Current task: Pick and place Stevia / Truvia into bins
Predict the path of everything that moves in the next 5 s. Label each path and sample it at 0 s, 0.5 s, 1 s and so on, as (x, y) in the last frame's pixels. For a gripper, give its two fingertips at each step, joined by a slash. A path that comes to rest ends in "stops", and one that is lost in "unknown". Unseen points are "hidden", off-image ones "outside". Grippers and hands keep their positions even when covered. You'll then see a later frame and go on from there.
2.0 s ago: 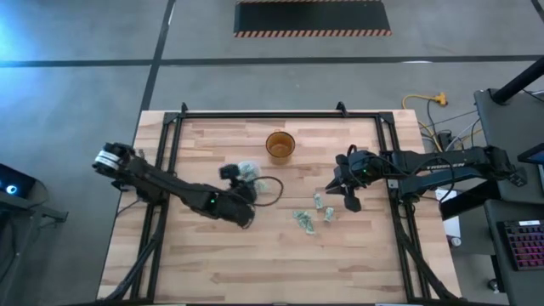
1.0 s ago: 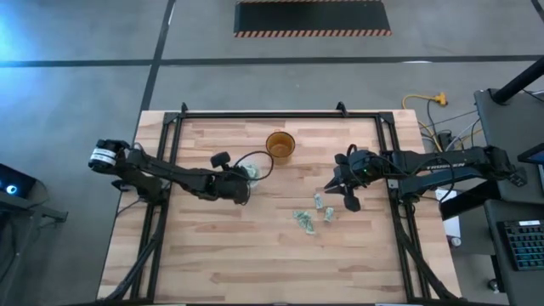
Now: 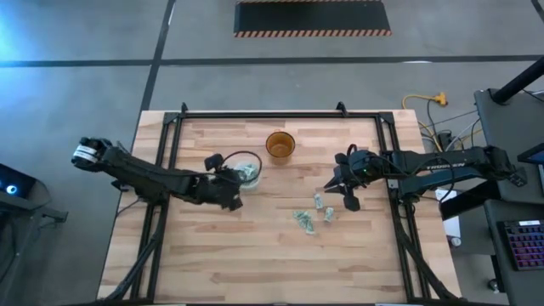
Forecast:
green and white sweetener packet: (318, 201) (318, 201) (318, 201) (319, 200) (320, 199) (320, 197) (321, 196) (320, 195) (309, 194) (293, 193) (271, 182)
robot's left gripper: (240, 171)/(244, 178) (240, 189)/(242, 196) (240, 189)/(242, 197) (240, 189)/(242, 197) (240, 189)/(243, 197) (241, 189)/(243, 197) (241, 189)/(243, 197) (241, 189)/(243, 197) (241, 189)/(243, 197) (239, 190)/(241, 198) (235, 194)/(237, 202)
robot's right gripper: (325, 192)/(324, 189) (322, 202)/(321, 199) (316, 202)/(315, 199) (318, 200)/(318, 196) (318, 199)/(317, 194) (320, 196)/(320, 192) (322, 193)/(322, 191) (321, 192)/(321, 192) (307, 190)/(307, 190) (293, 189)/(293, 189) (280, 178)/(280, 178)

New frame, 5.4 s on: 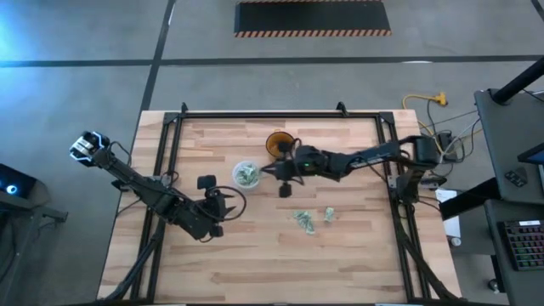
green and white sweetener packet: (329, 214) (329, 214) (329, 214) (329, 214) (329, 214) (329, 214) (312, 213) (291, 212) stops
green and white sweetener packet: (300, 216) (300, 216) (300, 216) (300, 216) (300, 216) (300, 216) (297, 219) (293, 223) stops
robot's left gripper: (233, 197)/(235, 205) (233, 198)/(234, 207) (233, 198)/(234, 207) (238, 203)/(239, 211) (262, 218)/(262, 226) (267, 218)/(267, 226) (267, 218)/(266, 226) (265, 218)/(265, 226) (268, 213)/(268, 220) (285, 213)/(284, 221) (289, 209)/(289, 216)
robot's right gripper: (262, 169)/(262, 169) (251, 172)/(251, 172) (257, 174)/(256, 169) (290, 189)/(288, 181) (322, 209)/(321, 203) (333, 217)/(332, 213) (321, 218)/(320, 215) (295, 217)/(294, 214) (299, 209)/(299, 206) (317, 204)/(316, 202) (319, 203)/(319, 200)

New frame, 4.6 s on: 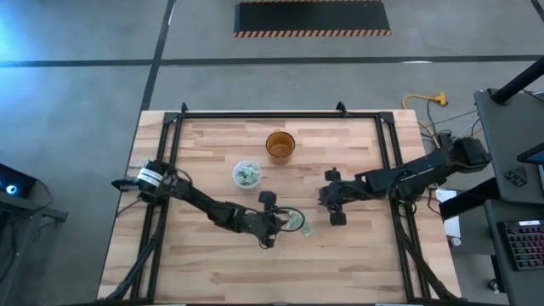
green and white sweetener packet: (290, 213) (290, 213) (290, 213) (278, 205) (254, 185) (244, 173) (248, 174) stops
robot's left gripper: (287, 213)/(287, 220) (289, 208)/(289, 215) (289, 210)/(289, 214) (285, 206)/(285, 206) (259, 181)/(259, 181) (244, 169)/(244, 169) (246, 171)/(246, 171) (245, 166)/(248, 171) (247, 170)/(249, 179) (248, 180)/(249, 190) (248, 181)/(249, 191)
robot's right gripper: (318, 204)/(318, 201) (319, 203)/(319, 200) (319, 203)/(319, 200) (319, 203)/(319, 200) (319, 203)/(319, 200) (318, 203)/(317, 200) (317, 203)/(317, 200) (318, 203)/(317, 200) (318, 213)/(317, 211) (310, 221)/(309, 219) (306, 218)/(305, 215)

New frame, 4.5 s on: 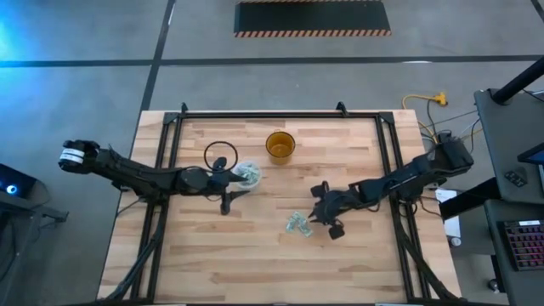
green and white sweetener packet: (299, 219) (299, 219) (299, 219) (299, 219) (297, 219) (293, 215) (286, 201) (274, 184) (258, 179) (249, 174) (247, 174)
robot's left gripper: (248, 180)/(249, 190) (248, 181)/(249, 191) (247, 181)/(248, 191) (247, 181)/(248, 191) (247, 181)/(248, 191) (247, 181)/(248, 191) (247, 181)/(248, 191) (236, 186)/(237, 196) (233, 190)/(233, 201) stops
robot's right gripper: (310, 221)/(309, 219) (306, 218)/(305, 215) (307, 221)/(304, 213) (303, 223)/(300, 214) (301, 221)/(300, 218) (298, 214)/(298, 214) (293, 201)/(293, 201) (280, 185)/(280, 185) (257, 177)/(257, 177) (254, 173)/(254, 173) (254, 179)/(253, 174)

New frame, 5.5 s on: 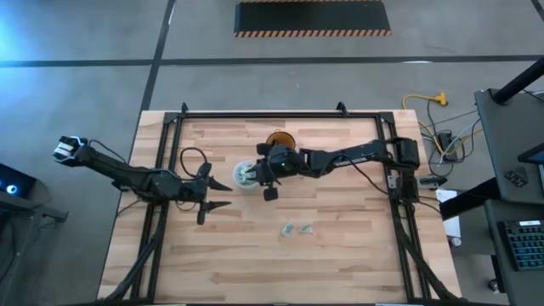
green and white sweetener packet: (287, 229) (287, 229) (287, 229) (287, 229) (287, 229) (287, 229) (287, 229) (287, 229) (284, 227) (269, 213) (256, 197)
robot's left gripper: (232, 190)/(231, 201) (226, 193)/(225, 205) (226, 194)/(224, 206) (226, 195)/(225, 206) (242, 207)/(240, 219) (271, 228)/(268, 239) (289, 229)/(286, 239) (287, 226)/(286, 236) (283, 227)/(282, 234) (282, 222)/(282, 222) (246, 184)/(246, 185)
robot's right gripper: (247, 176)/(246, 172) (245, 178)/(245, 177) (244, 178)/(244, 177) (247, 181)/(247, 179) (286, 191)/(285, 189) (322, 191)/(321, 190) (326, 188)/(326, 187) (324, 188)/(324, 187) stops

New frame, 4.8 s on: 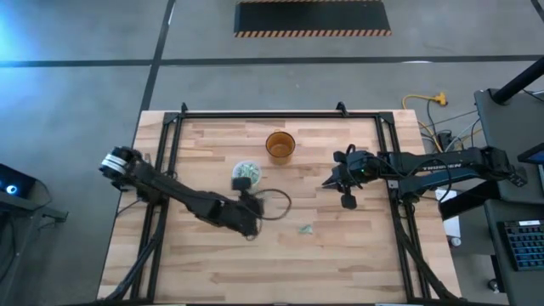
green and white sweetener packet: (260, 205) (250, 186) (245, 174) stops
green and white sweetener packet: (305, 229) (305, 229) (305, 229) (305, 229) (305, 229) (305, 229) (305, 229) (305, 229) (297, 223) (280, 206) (263, 189)
robot's left gripper: (265, 200)/(265, 201) (235, 174)/(235, 175) (241, 175)/(242, 176) (237, 172)/(240, 179) (233, 175)/(236, 184) stops
robot's right gripper: (323, 187)/(323, 186) (320, 186)/(320, 184) (320, 185)/(319, 184) (320, 186)/(319, 185) (316, 205)/(316, 204) (308, 227)/(306, 224) (310, 230)/(307, 223) (309, 230)/(306, 224) (300, 223)/(300, 223) (273, 188)/(273, 188) (260, 170)/(260, 170)

